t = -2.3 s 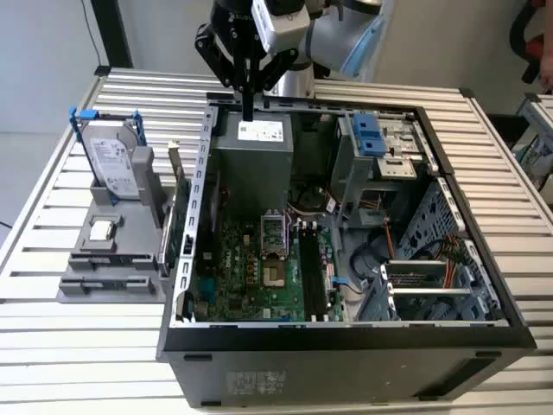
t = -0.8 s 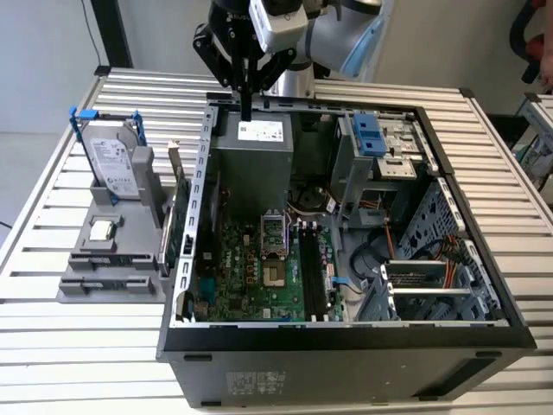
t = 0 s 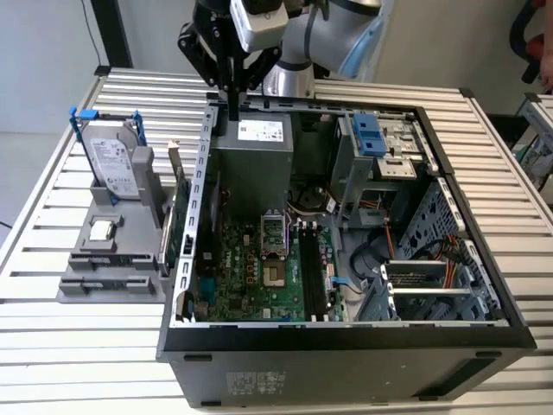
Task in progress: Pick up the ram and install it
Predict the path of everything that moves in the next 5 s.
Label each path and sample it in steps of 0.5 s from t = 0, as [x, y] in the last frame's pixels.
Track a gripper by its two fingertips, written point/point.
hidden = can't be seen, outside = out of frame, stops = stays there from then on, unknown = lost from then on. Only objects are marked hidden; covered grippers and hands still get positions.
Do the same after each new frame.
gripper: [171, 131]/[171, 131] [161, 133]/[161, 133] [150, 136]/[150, 136] [142, 137]/[142, 137] [136, 139]/[136, 139] [128, 141]/[128, 141] [118, 143]/[118, 143] [107, 146]/[107, 146] [95, 149]/[95, 149] [84, 151]/[84, 151] [74, 154]/[74, 154]

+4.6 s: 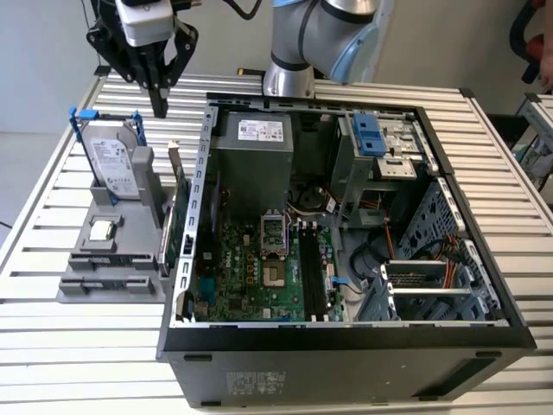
gripper: [82, 152]/[82, 152] [72, 154]/[72, 154] [68, 155]/[68, 155] [67, 156]/[67, 156] [59, 157]/[59, 157] [49, 160]/[49, 160] [39, 162]/[39, 162] [28, 165]/[28, 165] [17, 167]/[17, 167] [6, 170]/[6, 170] outside

